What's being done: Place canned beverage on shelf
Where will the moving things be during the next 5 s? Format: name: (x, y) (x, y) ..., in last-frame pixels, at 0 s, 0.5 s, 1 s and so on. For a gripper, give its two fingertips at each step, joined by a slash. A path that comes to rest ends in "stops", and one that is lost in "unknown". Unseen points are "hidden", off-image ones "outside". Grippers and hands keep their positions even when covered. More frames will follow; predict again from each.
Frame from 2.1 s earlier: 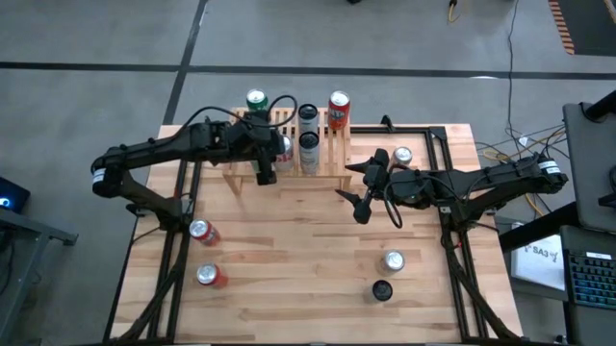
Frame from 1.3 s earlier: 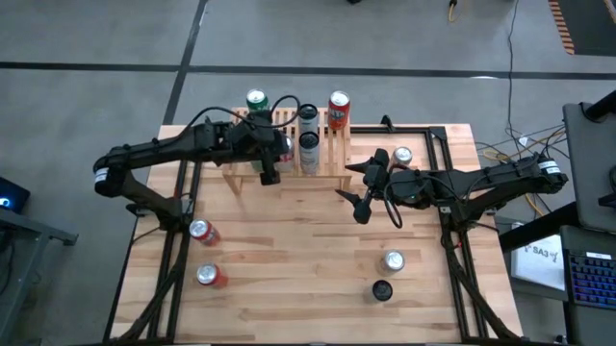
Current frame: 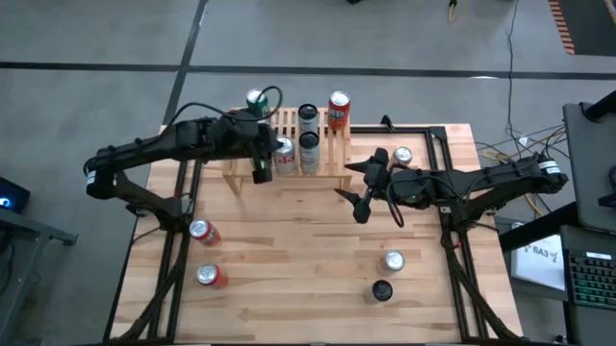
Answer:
robot's left gripper: (283, 144)/(283, 144) (280, 175)/(280, 175) (268, 184)/(268, 184) (266, 183)/(266, 183) (267, 183)/(267, 183) (267, 184)/(267, 184) (266, 187)/(266, 187) (258, 185)/(258, 185) stops
robot's right gripper: (335, 189)/(343, 168) (332, 194)/(339, 172) (330, 198)/(337, 178) (335, 204)/(344, 184) (354, 199)/(368, 182) (378, 163)/(394, 150) (394, 147)/(411, 139) (391, 151)/(409, 143) (391, 156)/(409, 148) (393, 164)/(411, 155) (394, 163)/(408, 156)

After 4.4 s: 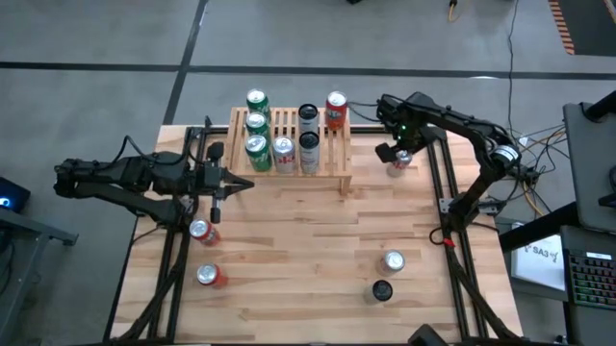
silver Diet Coke can: (399, 161) (402, 158) (398, 160) (366, 182) (335, 201) (309, 209) (284, 216) (276, 215) (275, 208) (269, 198) (266, 185)
robot's left gripper: (254, 184)/(254, 184) (254, 184)/(254, 184) (257, 185)/(257, 185) (260, 185)/(260, 185) (264, 204)/(264, 209) (276, 203)/(278, 226) (279, 206)/(283, 230) (279, 204)/(284, 229) (278, 203)/(283, 223) (273, 186)/(279, 208) (266, 172)/(273, 195)
robot's right gripper: (392, 162)/(410, 154) (393, 163)/(409, 155) (399, 157)/(413, 150) (382, 165)/(394, 156) (341, 213)/(346, 196) (310, 219)/(315, 200) (293, 220)/(298, 201) (282, 221)/(287, 202) (279, 220)/(285, 196) (281, 204)/(284, 175) (291, 185)/(293, 152)

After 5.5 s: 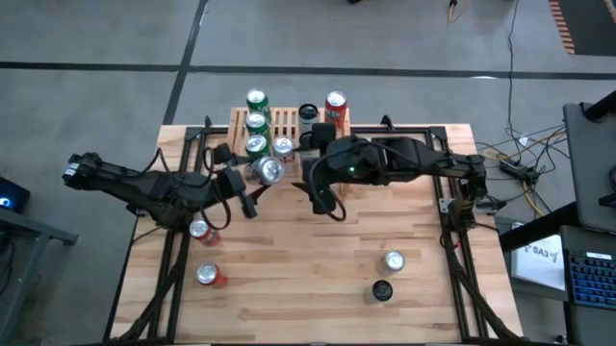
silver Diet Coke can: (264, 171) (264, 187) (264, 202) (264, 214) (267, 214) (270, 213) (278, 210) (296, 209) stops
robot's left gripper: (264, 157)/(273, 179) (277, 183)/(279, 209) (274, 200)/(273, 227) (275, 200)/(275, 227) (280, 200)/(281, 227) (279, 198)/(281, 229) (276, 197)/(278, 227) (273, 192)/(274, 222) (283, 198)/(284, 227) (283, 195)/(284, 224) (280, 191)/(282, 224)
robot's right gripper: (294, 180)/(294, 151) (304, 216)/(300, 190) (282, 229)/(285, 203) (272, 232)/(277, 204) (268, 229)/(273, 203) (270, 225)/(276, 202) (282, 220)/(287, 197) (305, 220)/(309, 199) (310, 221)/(314, 201) stops

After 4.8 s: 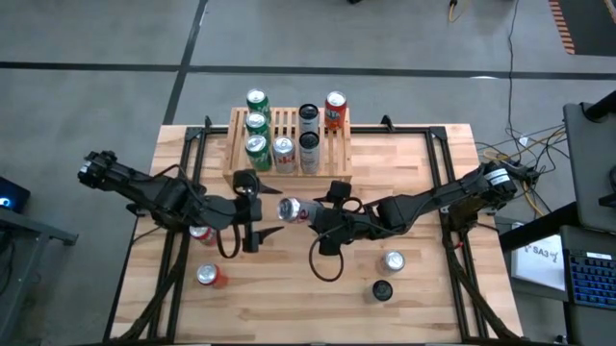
silver Diet Coke can: (299, 211) (299, 211) (300, 212) (301, 212) (297, 207) (283, 159) (275, 111) (277, 103) (281, 111) (284, 114) (283, 116)
robot's left gripper: (282, 193)/(284, 225) (284, 195)/(285, 225) (293, 193)/(294, 224) (299, 199)/(300, 222) (293, 193)/(295, 217) (273, 146)/(278, 173) (263, 93)/(270, 117) (273, 87)/(278, 110) (273, 93)/(277, 116) (277, 98)/(281, 120) (277, 100)/(281, 122)
robot's right gripper: (310, 222)/(314, 202) (310, 222)/(314, 202) (310, 222)/(314, 202) (311, 223)/(315, 202) (309, 224)/(314, 198) (326, 213)/(332, 185) (340, 204)/(346, 176) (345, 200)/(351, 172) stops

